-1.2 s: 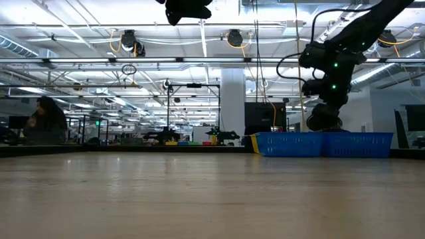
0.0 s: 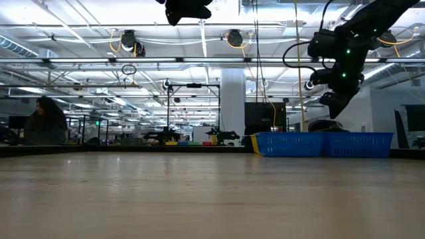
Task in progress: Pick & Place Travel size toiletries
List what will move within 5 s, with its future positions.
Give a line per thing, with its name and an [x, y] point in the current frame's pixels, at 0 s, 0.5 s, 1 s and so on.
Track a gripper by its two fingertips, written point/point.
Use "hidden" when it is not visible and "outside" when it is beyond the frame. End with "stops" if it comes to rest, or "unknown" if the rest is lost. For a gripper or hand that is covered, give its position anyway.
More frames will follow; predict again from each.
robot's left gripper: [212, 16]/[212, 4] [212, 16]/[212, 4] [212, 10]/outside [202, 1]/outside [154, 14]/[152, 2] [125, 61]/[123, 53] [118, 82]/[115, 75] stops
robot's right gripper: [335, 115]/[341, 107] [319, 107]/[327, 104] [289, 72]/[287, 82] [311, 39]/[304, 49] [330, 24]/[320, 34] [339, 51]/[329, 58] [334, 69]/[326, 74] [336, 64]/[327, 70] [338, 39]/[330, 46] stops

